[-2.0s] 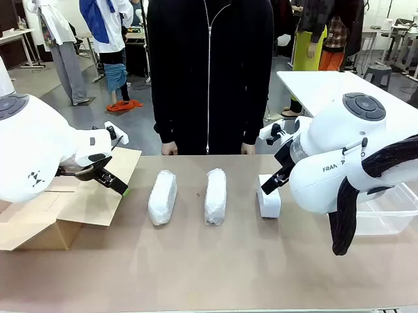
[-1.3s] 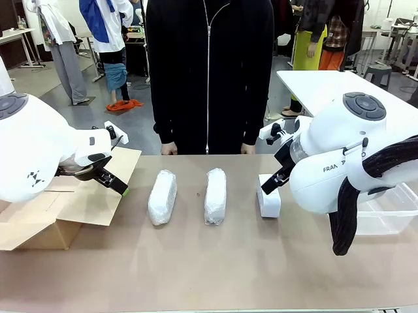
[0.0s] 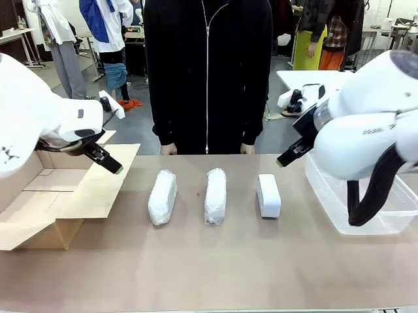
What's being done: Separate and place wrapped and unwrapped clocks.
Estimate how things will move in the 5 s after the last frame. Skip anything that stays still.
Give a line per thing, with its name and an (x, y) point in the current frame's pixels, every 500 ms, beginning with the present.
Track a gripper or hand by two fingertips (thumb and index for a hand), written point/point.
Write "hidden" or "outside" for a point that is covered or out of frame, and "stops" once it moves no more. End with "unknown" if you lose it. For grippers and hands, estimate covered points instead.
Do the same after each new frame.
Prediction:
hand on the left: (175, 156)/(168, 160) (175, 156)/(168, 160) (175, 156)/(168, 160) (175, 156)/(168, 160) (175, 156)/(168, 160) (175, 156)/(168, 159) (176, 155)/(168, 157) (177, 112)/(170, 124) (184, 119)/(169, 139) (187, 120)/(170, 141) (189, 120)/(171, 140)
hand on the right: (242, 156)/(248, 160) (242, 156)/(248, 160) (242, 156)/(248, 160) (242, 156)/(248, 160) (242, 156)/(248, 160) (242, 156)/(248, 160) (242, 156)/(248, 160) (240, 155)/(245, 159) (238, 150)/(241, 155) (239, 151)/(242, 156) (240, 155)/(245, 159)
robot's left gripper: (119, 170)/(97, 153) (81, 144)/(62, 120) (14, 132)/(1, 103) outside outside outside stops
robot's right gripper: (302, 147)/(280, 163) (326, 123)/(308, 139) (336, 114)/(324, 129) (354, 116)/(351, 134) (375, 118)/(374, 138) (377, 114)/(376, 134) stops

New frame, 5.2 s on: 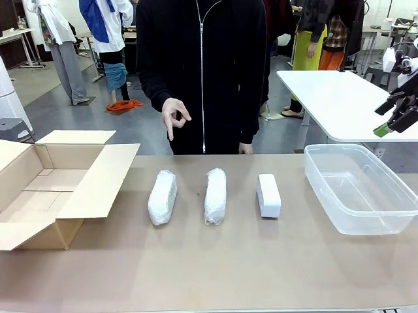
robot's left gripper: outside (5, 139)/(0, 113) (60, 144)/(45, 126) (112, 149)/(88, 135) (140, 162)/(116, 150) (156, 170)/(129, 162) (164, 188)/(137, 179) (169, 190)/(142, 181) (172, 194)/(146, 186) stops

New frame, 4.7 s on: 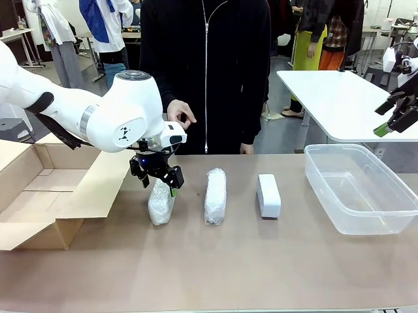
bubble-wrapped white clock: (163, 198) (163, 198) (163, 198) (163, 198) (163, 198) (163, 193) (163, 188) (163, 183) (161, 174) (158, 165) (158, 164)
hand on the left: (195, 121)/(178, 140) (195, 122)/(177, 140) (194, 122)/(176, 141) (193, 123)/(175, 141) (194, 123)/(175, 141) (188, 132)/(173, 146) (181, 143)/(169, 152) (173, 154)/(166, 157) stops
robot's left gripper: (173, 194)/(147, 186) (173, 194)/(147, 186) (172, 193)/(144, 187) (173, 198)/(146, 194) (173, 200)/(152, 197) (168, 199)/(159, 198) (173, 197)/(158, 195) (169, 183)/(162, 183) (169, 169)/(153, 167) (163, 163)/(159, 163) (170, 164)/(153, 162)

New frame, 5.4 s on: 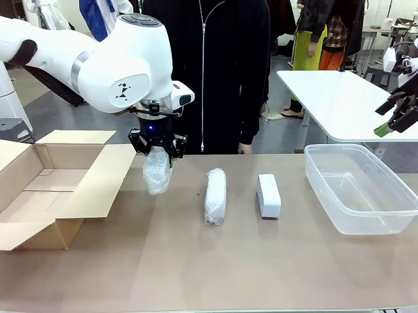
bubble-wrapped white clock: (159, 165) (159, 165) (149, 157) (120, 147) (82, 151) (45, 154) (30, 158) (30, 163) (31, 167) (33, 169) (37, 172)
robot's left gripper: (171, 164)/(153, 162) (171, 164)/(153, 162) (167, 159)/(149, 157) (128, 142)/(110, 139) (83, 141)/(64, 139) (53, 154)/(35, 151) (45, 160)/(28, 158) (45, 167)/(29, 165) (45, 169)/(29, 167) (47, 171)/(31, 170) (47, 172)/(31, 170)

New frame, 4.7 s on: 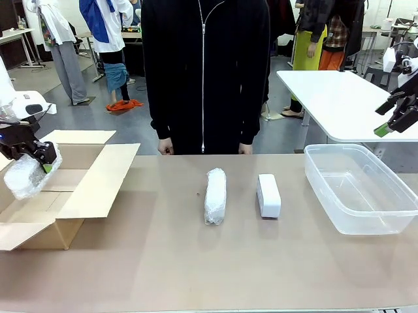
bubble-wrapped white clock: (33, 170) (39, 173) (49, 181) (58, 189) (63, 194) stops
robot's left gripper: (47, 172)/(31, 170) (52, 174)/(34, 172) (71, 182)/(42, 179) (70, 177)/(41, 173) (61, 162)/(31, 158) (54, 156)/(21, 152) (54, 157)/(22, 153) (54, 157)/(22, 153) (54, 157)/(22, 153) (43, 145)/(14, 134) (24, 138)/(10, 120)

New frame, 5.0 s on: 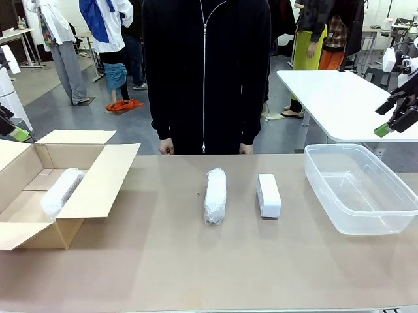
hand on the left: (173, 155)/(166, 156) (173, 155)/(166, 156) (172, 155)/(166, 156) (172, 155)/(166, 156) (173, 155)/(166, 156) (173, 155)/(166, 156) (173, 155)/(167, 156) (191, 110)/(185, 110) (207, 114)/(201, 130) (210, 117)/(205, 137) (213, 117)/(206, 138)
robot's left gripper: (24, 138)/(10, 120) (9, 145)/(12, 125) outside/(9, 127) outside/(9, 130) (1, 144)/(17, 125) (0, 141)/(18, 120) stops

